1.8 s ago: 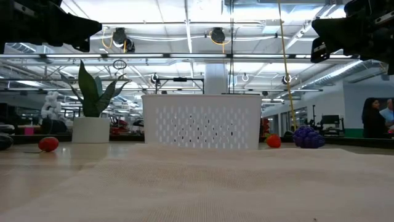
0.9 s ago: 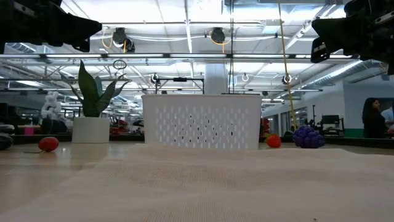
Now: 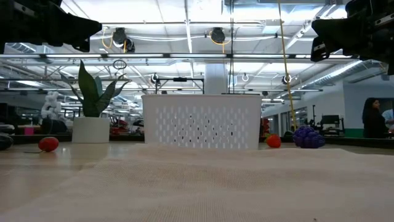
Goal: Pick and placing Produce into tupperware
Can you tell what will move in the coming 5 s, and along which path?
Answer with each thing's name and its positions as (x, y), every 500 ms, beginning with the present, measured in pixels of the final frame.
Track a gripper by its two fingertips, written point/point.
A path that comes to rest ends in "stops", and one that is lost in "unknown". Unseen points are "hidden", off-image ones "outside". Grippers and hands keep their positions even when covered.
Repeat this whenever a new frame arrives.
robot's left gripper: (101, 27)/(99, 25) (101, 24)/(99, 23) (101, 1)/outside (105, 11)/(103, 9) (120, 36)/(118, 35) (121, 34)/(120, 33) (121, 35)/(119, 34) stops
robot's right gripper: (312, 27)/(312, 27) (312, 27)/(312, 27) (312, 26)/(312, 26) (312, 26)/(312, 26) (311, 27)/(311, 27) (296, 33)/(296, 33) (282, 29)/(282, 29) (287, 48)/(287, 48) (293, 64)/(293, 64) (296, 76)/(296, 76) (301, 82)/(301, 82)

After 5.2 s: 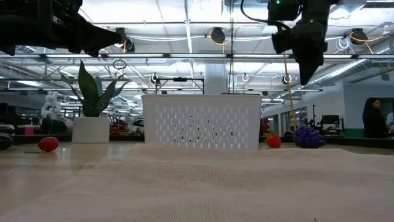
robot's right gripper: (304, 86)/(304, 86) (310, 94)/(310, 94) (308, 90)/(311, 95) (307, 94)/(312, 101) (304, 112)/(311, 118) (300, 117)/(308, 122) (298, 120)/(308, 126) (300, 134)/(310, 139) (297, 146)/(306, 150) (298, 148)/(305, 150) (302, 136)/(307, 139)

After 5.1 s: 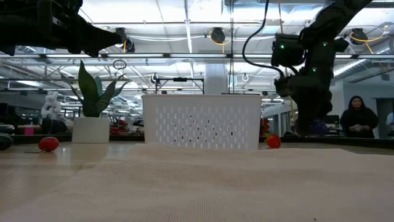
purple grape bunch: (310, 126) (294, 96) (289, 76) (292, 62) (284, 56) (272, 67) (249, 70) (228, 68) (215, 64) (208, 77) (204, 93)
robot's right gripper: (300, 132)/(305, 135) (284, 101)/(287, 107) (282, 80)/(284, 88) (284, 64)/(286, 72) (277, 58)/(280, 67) (268, 76)/(270, 83) (243, 73)/(244, 80) (223, 71)/(223, 78) (212, 69)/(206, 75) (204, 82)/(197, 86) (205, 100)/(195, 102)

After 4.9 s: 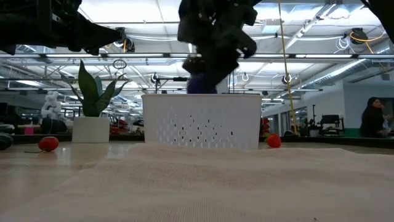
purple grape bunch: (202, 89) (213, 112) (217, 120) (220, 129) (219, 132) (218, 133) stops
robot's right gripper: (204, 95)/(194, 98) (215, 119)/(201, 118) (214, 125)/(204, 124) (220, 136)/(209, 135) (217, 136)/(205, 135) (218, 136)/(206, 135) (218, 136)/(206, 135) (220, 136)/(205, 135) (216, 119)/(203, 117) (214, 118)/(206, 116) (208, 116)/(207, 116)

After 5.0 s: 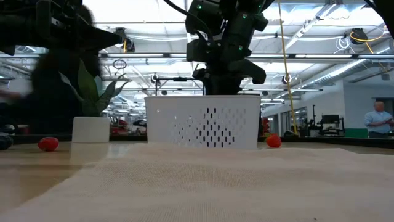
robot's right gripper: (208, 116)/(207, 116) (209, 102)/(209, 102) (205, 41)/(205, 41) (228, 8)/(228, 8) outside outside outside (281, 6)/(281, 6) (291, 13)/(291, 13) (293, 40)/(293, 40) (293, 46)/(293, 46)

